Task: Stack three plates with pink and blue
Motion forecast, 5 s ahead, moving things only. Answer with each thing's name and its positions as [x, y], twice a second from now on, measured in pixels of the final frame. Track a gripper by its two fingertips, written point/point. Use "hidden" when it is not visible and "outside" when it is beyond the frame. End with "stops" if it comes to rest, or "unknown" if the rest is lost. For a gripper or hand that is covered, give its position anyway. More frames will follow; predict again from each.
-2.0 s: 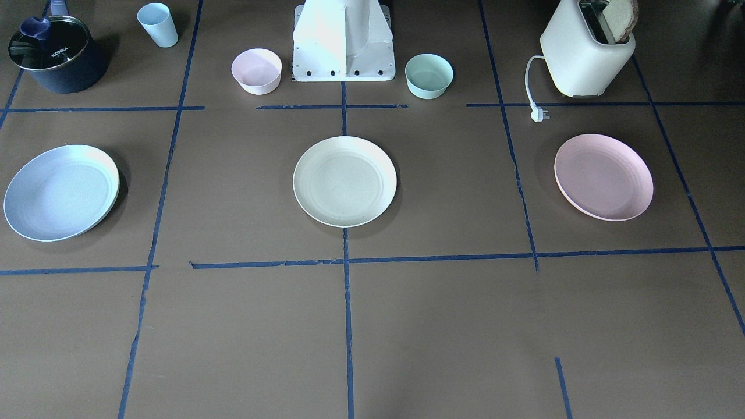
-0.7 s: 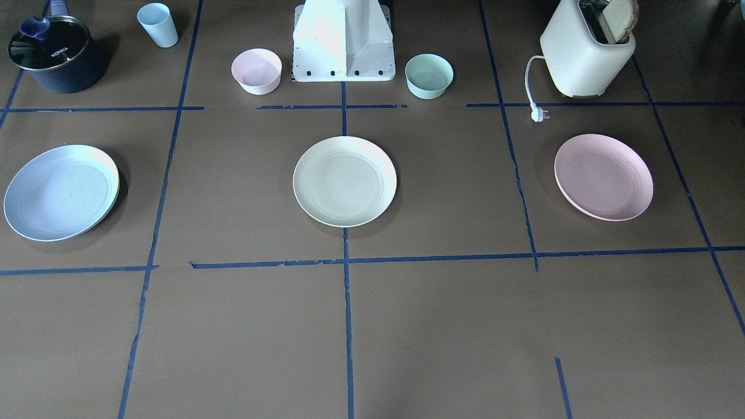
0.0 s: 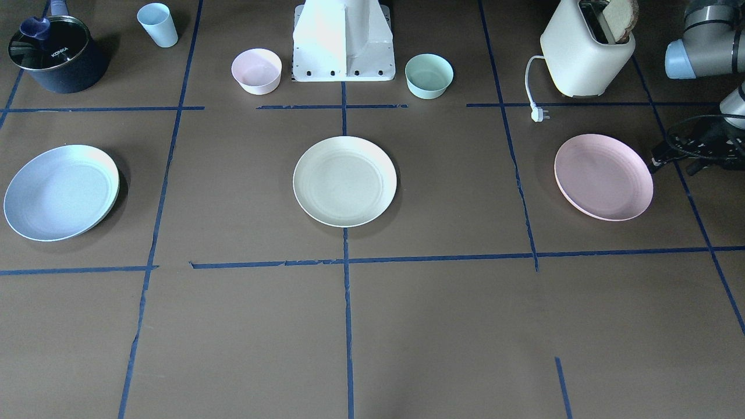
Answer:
pink plate: [603, 177] [601, 177] [595, 176] [566, 183] [505, 195] [383, 189] [347, 175] [345, 178] stops
robot's left gripper: [685, 173]/[649, 171] [661, 179]/[629, 178] [644, 181]/[633, 181] [614, 176]/[612, 176] [553, 187]/[552, 187] [436, 183]/[435, 183] [394, 168]/[393, 168] [409, 168]/[386, 167] [512, 191]/[473, 183] [690, 168]/[642, 155] outside

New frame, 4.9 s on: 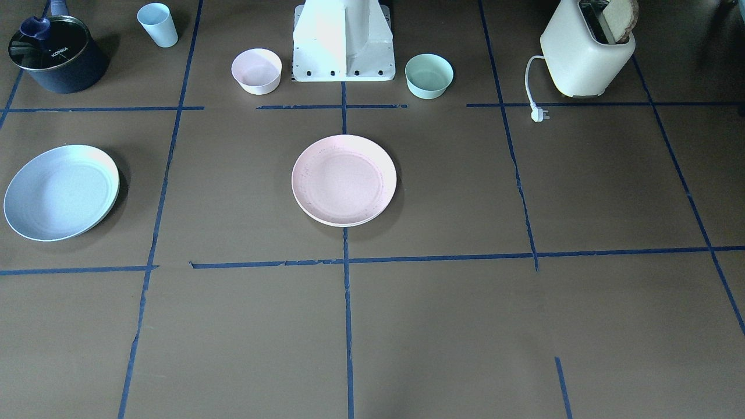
light blue plate: [62, 193] [62, 193] [62, 193] [63, 193] [76, 191] [109, 190] [189, 180] [271, 169] [340, 162] [341, 169] [343, 177]
robot's left gripper: outside/[737, 115] outside stops
robot's right gripper: outside outside [25, 191]/outside [33, 193]/[6, 196] [33, 191]/[29, 191] [60, 187]/[58, 187] [166, 182]/[164, 183] [265, 162]/[263, 163] [295, 158]/[293, 159] [296, 166]/[285, 167] [261, 186]/[222, 188]

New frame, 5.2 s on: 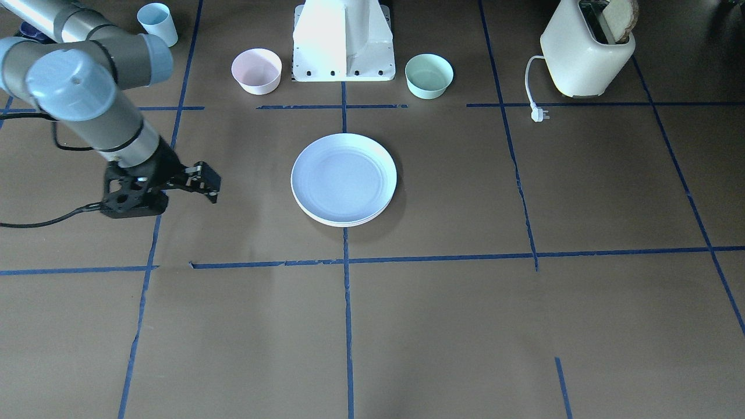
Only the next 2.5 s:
robot's right gripper: [218, 199]/[174, 202] [42, 204]/outside outside outside stops

